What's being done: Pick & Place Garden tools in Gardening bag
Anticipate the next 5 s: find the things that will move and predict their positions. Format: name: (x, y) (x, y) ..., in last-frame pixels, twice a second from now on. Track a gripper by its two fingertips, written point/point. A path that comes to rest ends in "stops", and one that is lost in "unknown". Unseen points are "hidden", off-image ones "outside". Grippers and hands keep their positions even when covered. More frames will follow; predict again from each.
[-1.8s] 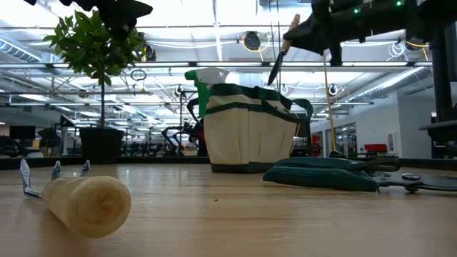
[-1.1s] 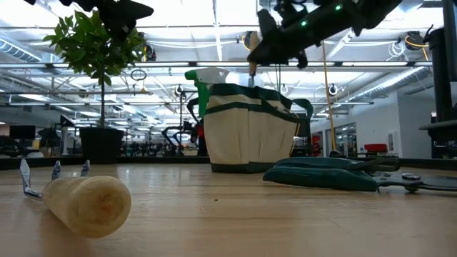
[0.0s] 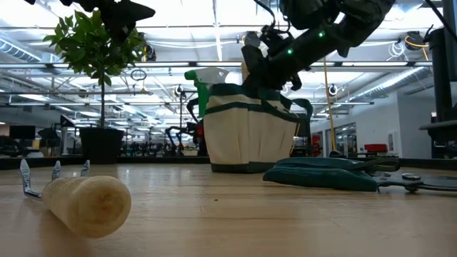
robot's left gripper: (152, 11)/outside (152, 11)/outside (152, 11)/outside (154, 6)/outside outside outside (107, 13)/outside outside (117, 101)/outside (144, 155)/(47, 160) (128, 219)/outside
robot's right gripper: (242, 88)/(247, 90) (240, 89)/(250, 91) (248, 42)/(258, 47) (267, 7)/(275, 17) outside/(276, 4) outside/(277, 3) outside/(277, 3) outside/(278, 10) (274, 5)/(279, 16) stops

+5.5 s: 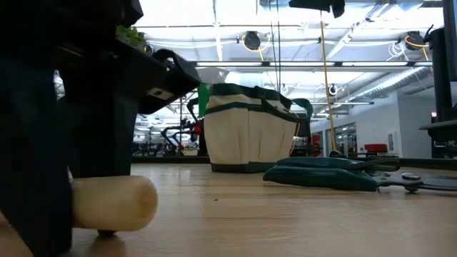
wooden-handled hand rake: (75, 200) (137, 85) (174, 16) hidden (254, 9) (257, 19) (259, 30) (260, 36) (260, 39) (260, 42) (262, 46)
robot's left gripper: (99, 239)/(66, 251) (164, 143)/(156, 140) outside outside outside (257, 2)/outside (266, 6)/(268, 2) (268, 8)/(271, 4) (269, 12)/(271, 8) (269, 13)/(272, 9) (265, 21)/(272, 10)
robot's right gripper: outside/(290, 3) outside/(298, 5) outside/(301, 3) outside/(301, 3) outside/(303, 8) outside/(301, 7) outside/(281, 4) outside/(271, 9) (255, 6)/(260, 16) (257, 10)/(258, 13) (259, 14)/(260, 17)

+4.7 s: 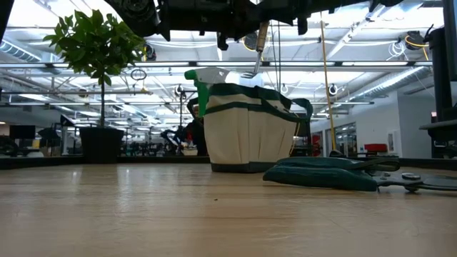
wooden-handled hand rake: (260, 43) (266, 48) (281, 55) (268, 63) (261, 80) (261, 76) (262, 97) hidden hidden hidden hidden
robot's left gripper: (269, 14)/(272, 9) (265, 23)/(273, 9) (259, 31)/(269, 17) outside outside outside outside outside outside outside outside
robot's right gripper: (257, 11)/(258, 14) (260, 16)/(262, 19) (274, 23)/(276, 25) (260, 29)/(262, 31) (249, 49)/(251, 51) (248, 42)/(250, 43) (245, 66)/(246, 66) (244, 85)/(246, 86) (248, 64)/(252, 66) (261, 31)/(263, 36) outside/(269, 7)

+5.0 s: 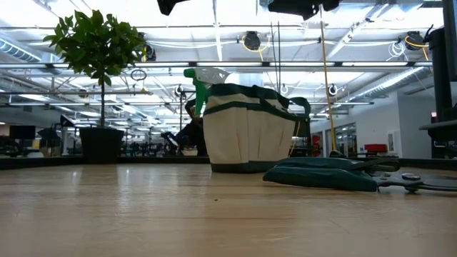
green-handled pruning shears: (357, 176) (357, 176) (357, 176) (358, 176) (361, 175) (360, 174) (358, 173) (313, 117) (278, 6) hidden hidden
robot's right gripper: outside/(269, 7) outside (326, 35)/(309, 49) (316, 123)/(308, 128) (321, 166)/(318, 165) (324, 180)/(322, 179) (308, 175)/(309, 175) (256, 121)/(257, 125) outside outside outside

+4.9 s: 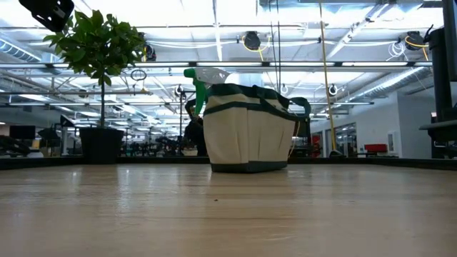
green-handled pruning shears: hidden (243, 23) (245, 40) (248, 68) (251, 96) (254, 101) (256, 105) hidden hidden hidden hidden
robot's left gripper: outside outside outside outside outside outside outside outside outside outside (87, 0)/outside
robot's right gripper: outside outside (234, 43)/(235, 44) (235, 76)/(236, 76) (235, 78)/(236, 78) (236, 85)/(236, 84) (238, 88)/(238, 86) (238, 86)/(238, 82) (241, 50)/(244, 51) (250, 17)/(250, 18) (265, 19)/(265, 19)

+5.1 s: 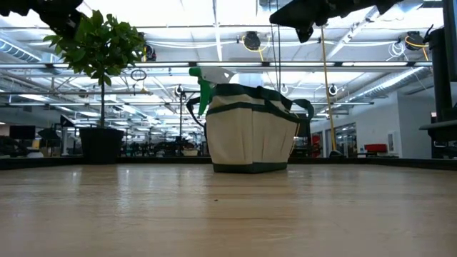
robot's left gripper: outside (72, 11)/outside (71, 16)/outside (75, 19)/outside (86, 32)/(56, 12) (88, 34)/(59, 14) (88, 37)/(61, 18) stops
robot's right gripper: (269, 18)/(269, 18) (291, 28)/(291, 28) (325, 32)/(325, 32) (343, 32)/(343, 32) (342, 51)/(342, 51) (346, 67)/(346, 67) (350, 73)/(350, 73) (354, 82)/(354, 82) (359, 78)/(359, 78) stops

